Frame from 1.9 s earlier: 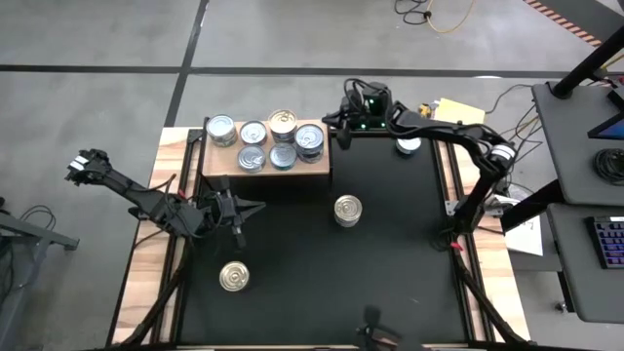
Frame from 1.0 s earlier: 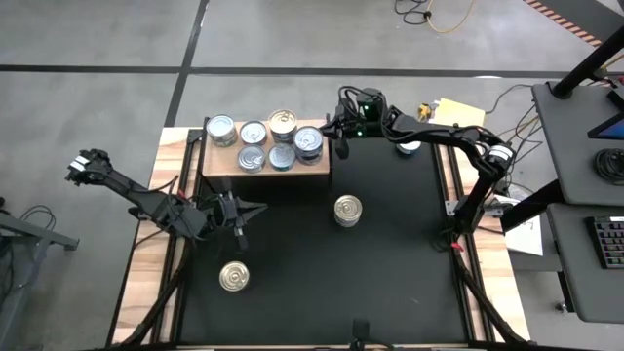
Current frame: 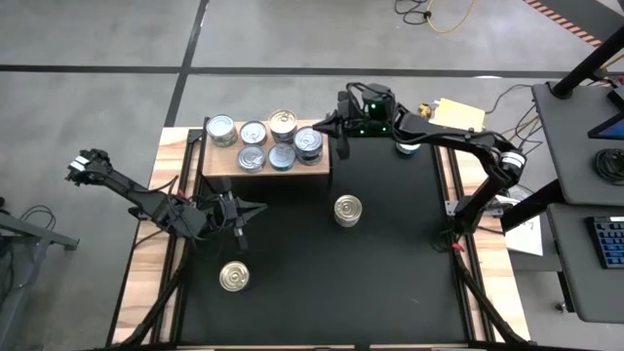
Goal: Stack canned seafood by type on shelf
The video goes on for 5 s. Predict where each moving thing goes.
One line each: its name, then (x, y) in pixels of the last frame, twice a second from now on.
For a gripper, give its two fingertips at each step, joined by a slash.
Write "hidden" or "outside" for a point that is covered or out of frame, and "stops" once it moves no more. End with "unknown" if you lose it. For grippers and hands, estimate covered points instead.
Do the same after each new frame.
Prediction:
left gripper: (267, 205)/(267, 207) (267, 205)/(267, 207) (267, 205)/(267, 207) (267, 205)/(267, 207) (267, 205)/(267, 207) (267, 205)/(267, 207) (268, 208)/(268, 210) (268, 228)/(267, 231) (255, 252)/(253, 254) (245, 263)/(240, 267) (240, 271)/(230, 278)
right gripper: (312, 126)/(312, 128) (312, 131)/(312, 133) (312, 136)/(312, 138) (312, 141)/(312, 143) (313, 143)/(313, 145) (314, 146)/(314, 148) (326, 155)/(326, 157) (352, 199)/(352, 202) (355, 233)/(355, 236) (354, 235)/(354, 238) (348, 239)/(348, 242)

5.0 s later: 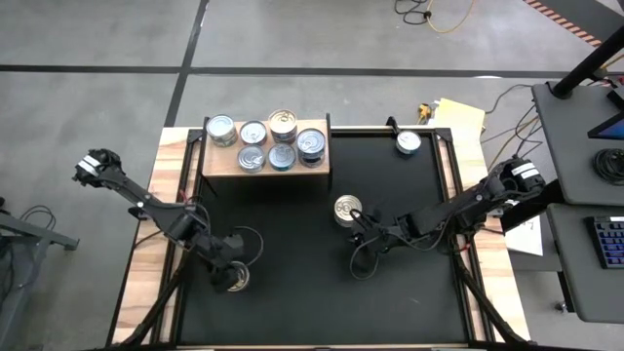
gold-lidded can with blue label: (234, 277) (236, 277) (244, 275) (254, 271) (260, 267) (260, 267) (261, 267) (263, 266) (266, 266) stops
left gripper: (240, 271)/(230, 278) (247, 269)/(229, 286) (255, 265)/(237, 287) (263, 259)/(249, 284) (262, 251)/(249, 278) (247, 245)/(231, 270) (246, 246)/(230, 270) (249, 247)/(234, 272) (257, 249)/(245, 277) (268, 252)/(261, 281) (273, 253)/(267, 280)
right gripper: (348, 239)/(348, 242) (345, 238)/(345, 241) (336, 240)/(336, 243) (322, 244)/(322, 246) (298, 250)/(298, 252) (279, 258)/(279, 260) (271, 262)/(271, 264) stops

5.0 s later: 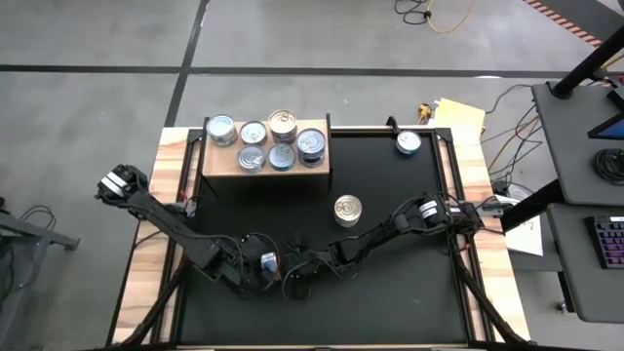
gold-lidded can with blue label: (269, 266) (270, 264) (272, 262) (272, 259) (272, 254) (276, 243) stops
left gripper: (273, 253)/(267, 280) (274, 251)/(268, 279) (277, 249)/(269, 276) (278, 246)/(269, 272) (277, 243)/(270, 267) (271, 235)/(274, 256) (269, 242)/(275, 259) (267, 247)/(273, 257) stops
right gripper: (275, 262)/(275, 265) (278, 264)/(278, 267) (279, 265)/(279, 268) (278, 265)/(278, 268) (278, 262)/(279, 267) (293, 253)/(295, 268) (313, 254)/(316, 266) (306, 261)/(315, 267) (298, 256)/(307, 264) stops

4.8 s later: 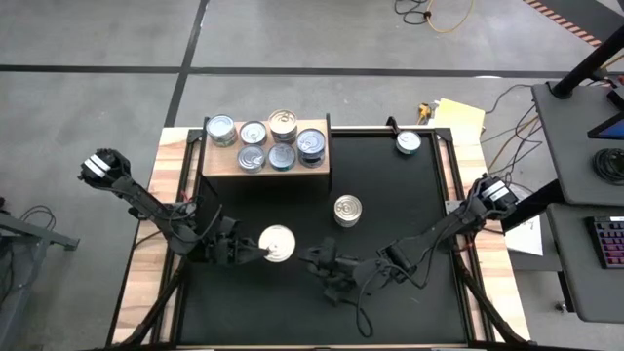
gold-lidded can with blue label: (277, 244) (278, 244) (279, 244) (282, 236) (283, 210) (274, 163) (276, 141) (282, 127) (283, 121) (280, 109) (280, 109)
left gripper: (264, 247)/(270, 253) (266, 248)/(272, 254) (267, 249)/(273, 256) (267, 243)/(271, 256) (264, 234)/(262, 253) (249, 203)/(252, 228) (241, 190)/(249, 213) (236, 183)/(248, 203) (237, 184)/(252, 202) stops
right gripper: (297, 258)/(307, 261) (292, 253)/(301, 257) (288, 248)/(295, 253) (287, 236)/(293, 243) (288, 213)/(293, 219) (278, 162)/(284, 175) (280, 139)/(285, 153) (285, 125)/(289, 138) (286, 120)/(290, 132) (285, 103)/(287, 118) (283, 101)/(286, 118)

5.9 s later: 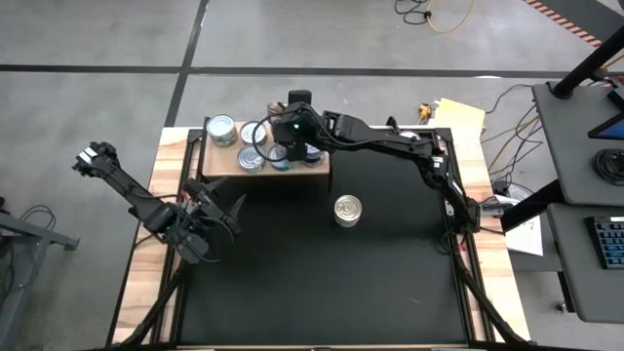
left gripper: (228, 177)/(246, 194) (228, 177)/(246, 194) (229, 178)/(246, 195) (229, 178)/(247, 195) (230, 178)/(248, 196) (238, 186)/(254, 205) (245, 194)/(259, 214) (254, 204)/(264, 225) stops
right gripper: (279, 104)/(284, 125) (279, 103)/(284, 126) (281, 101)/(284, 126) (283, 97)/(284, 126) (285, 94)/(284, 127) (293, 101)/(292, 131) (303, 108)/(302, 134) (321, 114)/(318, 138) (356, 119)/(350, 143) (391, 124)/(381, 148) (411, 129)/(398, 151)

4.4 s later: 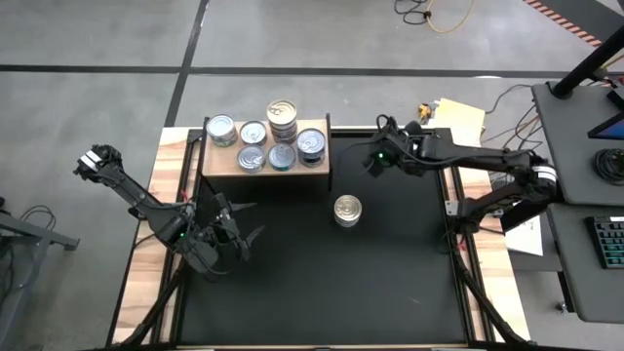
small silver-lidded can: hidden (408, 143) (409, 145) (407, 153) (399, 174) (392, 191) (388, 197) (384, 203) (369, 224) (360, 237) (360, 237)
left gripper: (257, 204)/(265, 226) (257, 203)/(265, 225) (257, 203)/(265, 225) (257, 203)/(265, 225) (257, 203)/(265, 225) (258, 203)/(265, 225) (258, 203)/(266, 226) (258, 203)/(266, 226) (264, 215)/(269, 240) (268, 225)/(271, 250) (270, 230)/(273, 253)
right gripper: (386, 123)/(377, 147) (410, 128)/(397, 150) (414, 132)/(400, 153) (413, 142)/(400, 162) (405, 163)/(393, 183) (396, 180)/(387, 201) (390, 185)/(385, 208) (383, 191)/(383, 214) (367, 212)/(370, 236) (359, 223)/(364, 251) (361, 219)/(367, 255)

